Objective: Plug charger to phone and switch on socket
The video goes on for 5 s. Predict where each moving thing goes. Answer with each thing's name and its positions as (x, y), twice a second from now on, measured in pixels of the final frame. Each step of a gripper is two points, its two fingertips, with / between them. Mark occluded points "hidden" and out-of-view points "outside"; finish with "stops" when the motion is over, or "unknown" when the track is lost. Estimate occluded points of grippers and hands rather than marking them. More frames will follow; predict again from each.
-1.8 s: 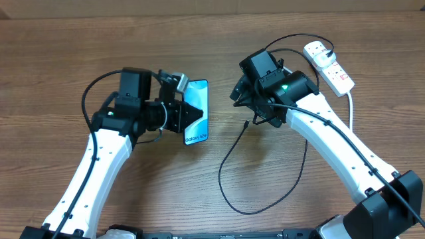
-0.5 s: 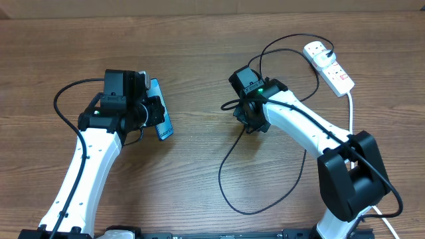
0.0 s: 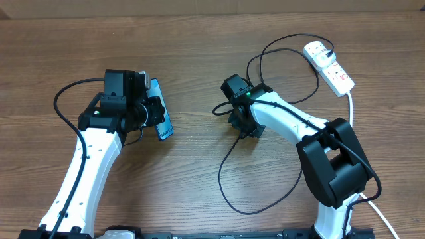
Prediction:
Galaxy smartphone with blue screen: (160, 110) (160, 110) (160, 111) (166, 108) (185, 96) (172, 92) (158, 87) (152, 86) (151, 86) stops
robot's left gripper: (160, 111)/(160, 111) (160, 112)/(160, 112) (160, 112)/(160, 112) (162, 112)/(163, 112) (191, 89)/(192, 89) (161, 75)/(161, 75) (161, 76)/(161, 76) (156, 86)/(156, 86) stops
robot's right gripper: (244, 126)/(250, 130) (243, 129)/(248, 131) (243, 129)/(246, 131) (244, 129)/(244, 129) (246, 126)/(246, 126) (204, 163)/(204, 163) (216, 147)/(216, 147) (227, 146)/(229, 146) (227, 138)/(244, 142) (244, 136)/(271, 143) (255, 129)/(266, 134)

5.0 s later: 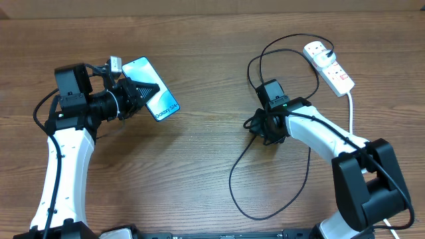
Galaxy smartphone with blue screen: (151, 89) (151, 89) (151, 90) (151, 90) (154, 86) (160, 80) (185, 89) stops
black charger cable: (281, 116) (281, 116) (281, 116) (281, 116) (280, 115) (276, 116) (274, 119) (272, 117) stops
robot's left gripper: (156, 89)/(156, 89) (156, 89)/(156, 89) (156, 90)/(156, 90) (156, 90)/(156, 90) (159, 87)/(159, 87) (168, 81)/(168, 81) (191, 90)/(191, 90) stops
robot's right gripper: (255, 129)/(266, 134) (258, 132)/(262, 134) (256, 132)/(260, 135) (257, 134)/(259, 135) (246, 133)/(246, 133) (219, 140)/(219, 140) (209, 149)/(209, 149) (205, 142)/(205, 142) (198, 141)/(198, 141) stops

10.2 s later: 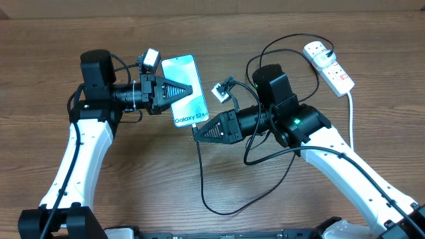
Galaxy smartphone with blue screen: (185, 90) (185, 90) (185, 90) (184, 90) (181, 89) (175, 87) (175, 89) (189, 96) (192, 98) (193, 102) (191, 104)
robot's left gripper: (192, 92)/(192, 92) (192, 92)/(192, 91) (192, 92)/(192, 92) (191, 92)/(191, 92) (191, 91)/(191, 91) (187, 90)/(187, 90) (181, 89)/(181, 89) (196, 98)/(196, 98) (195, 100)/(196, 99) (193, 104)/(201, 95) (183, 111)/(200, 94)
robot's right gripper: (197, 137)/(197, 137) (195, 136)/(195, 136) (198, 135)/(198, 135) (197, 131)/(197, 131) (197, 128)/(197, 128) (195, 120)/(202, 120) (221, 98)/(237, 107) (229, 102)/(249, 112) (230, 103)/(250, 113) (230, 104)/(250, 115) (231, 107)/(251, 118)

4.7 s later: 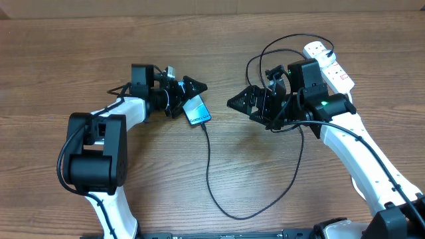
Galaxy smartphone with blue screen: (193, 103) (190, 105) (186, 106) stops
robot's left gripper: (191, 105)/(204, 90) (172, 113)/(192, 97) (143, 91)/(172, 79) (123, 86)/(161, 78) stops
robot's right gripper: (230, 105)/(251, 116) (231, 107)/(252, 118) (274, 94)/(303, 104) (352, 29)/(387, 43) (358, 50)/(390, 61) (345, 63)/(374, 72) (337, 62)/(365, 72) (337, 63)/(364, 72) (336, 64)/(362, 75) (336, 70)/(362, 83) (360, 64)/(394, 87)

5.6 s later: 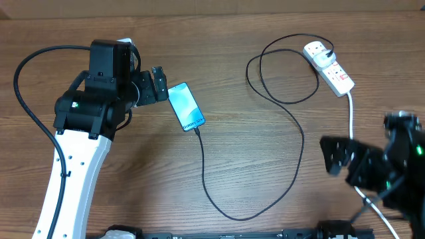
robot's left gripper: (124, 88)/(162, 80) (124, 88)/(162, 80) (124, 88)/(162, 80) (124, 88)/(162, 80) (124, 88)/(162, 80) (124, 88)/(162, 80) (124, 88)/(162, 80) (124, 88)/(162, 80) (124, 88)/(162, 80) (124, 91)/(162, 83) (113, 130)/(149, 118)
robot's right gripper: (323, 141)/(362, 151) (321, 164)/(360, 170) (317, 165)/(355, 172) (307, 152)/(343, 149) (285, 142)/(317, 132) (286, 139)/(317, 130) (292, 138)/(326, 131) (300, 136)/(336, 131) stops

